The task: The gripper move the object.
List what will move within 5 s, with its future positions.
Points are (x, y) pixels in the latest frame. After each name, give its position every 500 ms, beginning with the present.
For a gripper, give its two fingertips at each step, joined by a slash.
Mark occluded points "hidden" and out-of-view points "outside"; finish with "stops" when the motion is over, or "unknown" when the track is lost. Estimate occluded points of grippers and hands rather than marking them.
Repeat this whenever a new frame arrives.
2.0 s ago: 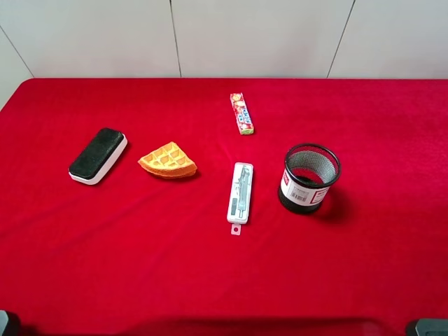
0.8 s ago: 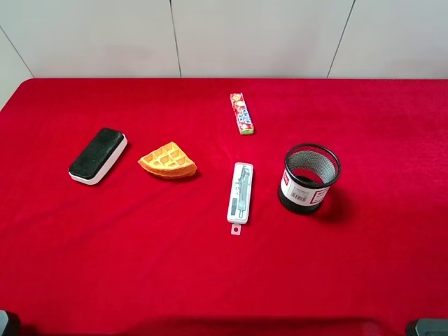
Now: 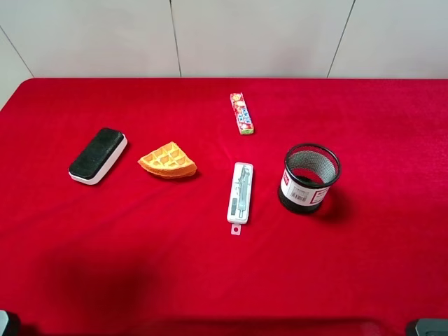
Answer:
black and white board eraser: (98, 156) (98, 156) (98, 156) (98, 156) (98, 156) (98, 156) (98, 156) (98, 155) (98, 131) (115, 106) (149, 83)
black robot gripper: outside (0, 130)/(26, 132) (5, 134)/(58, 140) (42, 134)/(93, 143) (65, 142)/(111, 152) (76, 154)/(120, 164) (81, 154)/(117, 162) (85, 153)/(114, 160) (84, 129)/(115, 136) (99, 105)/(132, 112) (133, 81)/(167, 88)

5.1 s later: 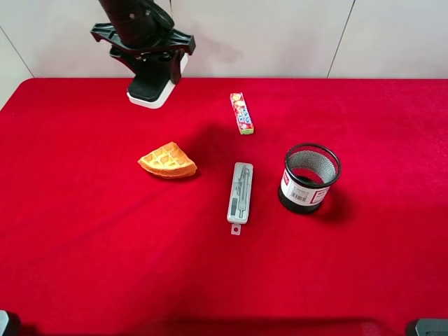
black and white board eraser: (158, 78) (213, 74) (257, 83) (267, 93) (278, 104) (278, 107) stops
black robot gripper: (141, 75)/(175, 83) (197, 71)/(231, 79) (242, 80)/(272, 86) (253, 91)/(282, 94) (264, 102)/(293, 103) (264, 104)/(293, 106) (261, 106)/(297, 106) (260, 103)/(298, 103) (252, 82)/(294, 86) (234, 46)/(287, 58) (213, 5)/(280, 25)

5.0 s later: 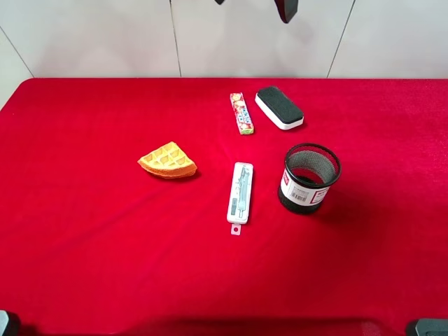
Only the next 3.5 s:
black robot gripper: (220, 3)/(286, 22) (138, 22)/(206, 50) (0, 77)/(94, 104) outside outside outside outside outside

